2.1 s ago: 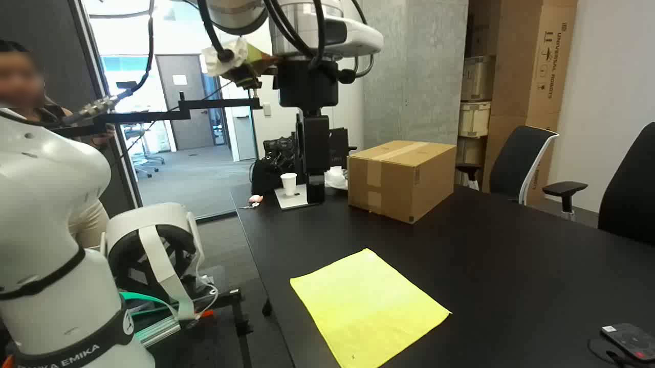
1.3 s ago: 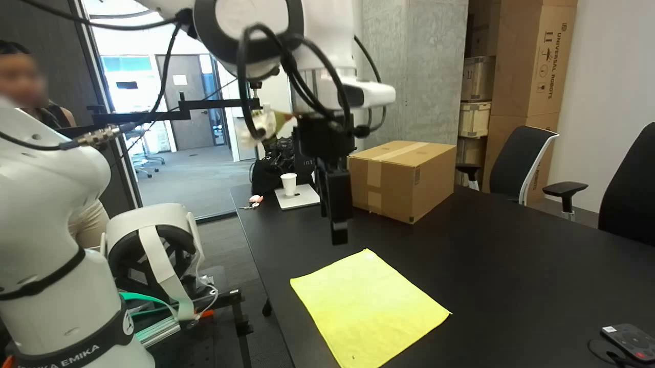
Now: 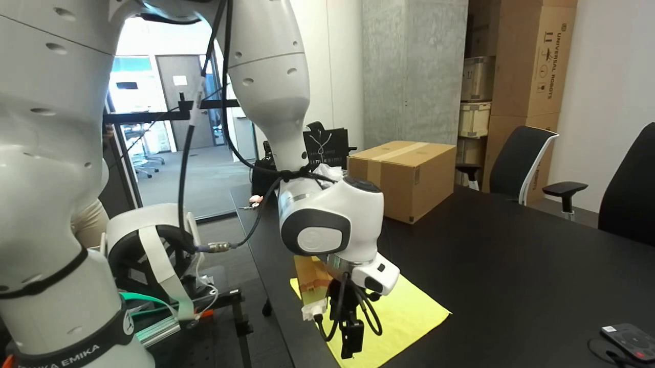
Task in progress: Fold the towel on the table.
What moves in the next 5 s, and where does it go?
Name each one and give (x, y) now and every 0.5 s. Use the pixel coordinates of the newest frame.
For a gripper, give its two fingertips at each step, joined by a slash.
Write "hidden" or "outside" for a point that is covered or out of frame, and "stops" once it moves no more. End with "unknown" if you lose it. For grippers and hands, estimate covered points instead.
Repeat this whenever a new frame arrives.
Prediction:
yellow towel: (367, 308) (367, 308) (367, 308) (367, 308) (368, 308) (369, 308) (370, 306) (371, 304) (376, 297) (383, 294) (388, 292)
gripper: (347, 355)/(334, 320) outside/(344, 333) outside/(346, 343) outside/(348, 342) outside/(347, 343) outside/(354, 353) (361, 359)/(358, 354) (368, 343)/(365, 339) (389, 309)/(387, 305) (419, 299)/(417, 296) (428, 291)/(426, 286)

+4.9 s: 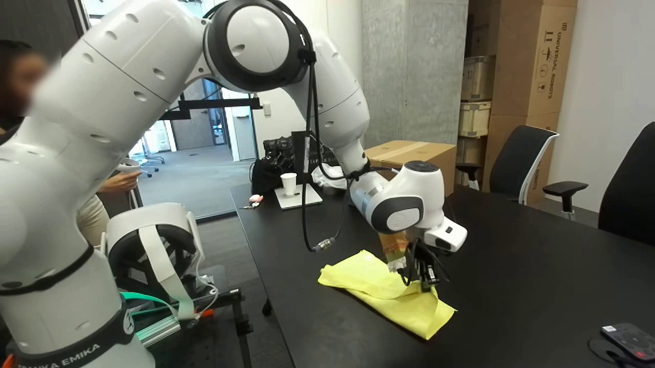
gripper: (426, 292)/(424, 288) (442, 287)/(434, 271) (406, 298)/(395, 276) (354, 296)/(347, 276) (331, 295)/(326, 276) (325, 300)/(321, 281) (321, 293)/(315, 276) (329, 296)/(319, 280) (335, 295)/(323, 280) (331, 291)/(319, 277) (332, 290)/(318, 276)

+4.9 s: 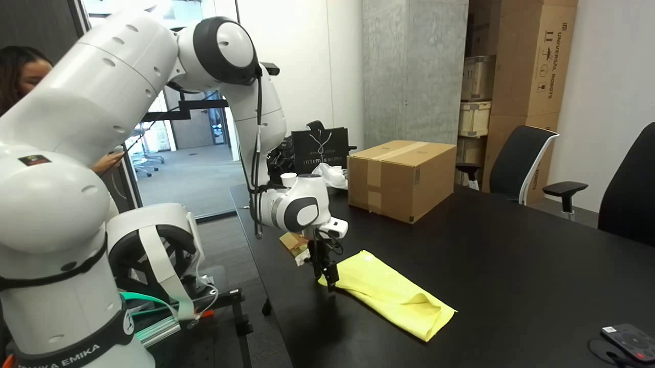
gripper: (332, 290)/(318, 276) (329, 287)/(322, 279) (327, 285)/(324, 282) (335, 279)/(332, 277) (347, 256)/(344, 255) (353, 247)/(350, 245) (354, 245)/(347, 240) (337, 239)/(332, 231) (319, 257)/(320, 246) (309, 272)/(310, 258) (319, 278)/(311, 264)

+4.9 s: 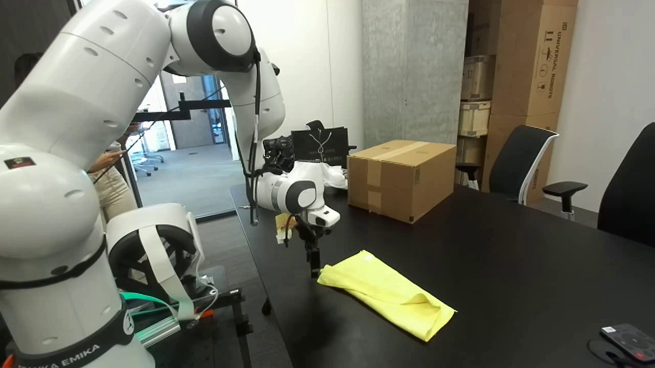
gripper: (315, 276)/(310, 261) (325, 287)/(315, 272) (329, 292)/(317, 277) (333, 290)/(319, 276) (337, 290)/(322, 277) (335, 286)/(327, 279) (324, 287)/(321, 284) (331, 272)/(328, 270) (340, 269)/(338, 267) (349, 254)/(347, 252) (353, 236)/(351, 235)

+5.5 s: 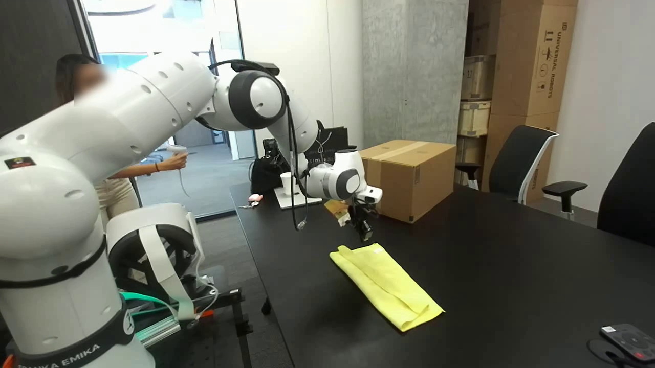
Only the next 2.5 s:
gripper: (366, 244)/(365, 243) (374, 238)/(371, 235) (358, 242)/(350, 235) (339, 243)/(331, 234) (328, 242)/(323, 232) (312, 250)/(311, 238)

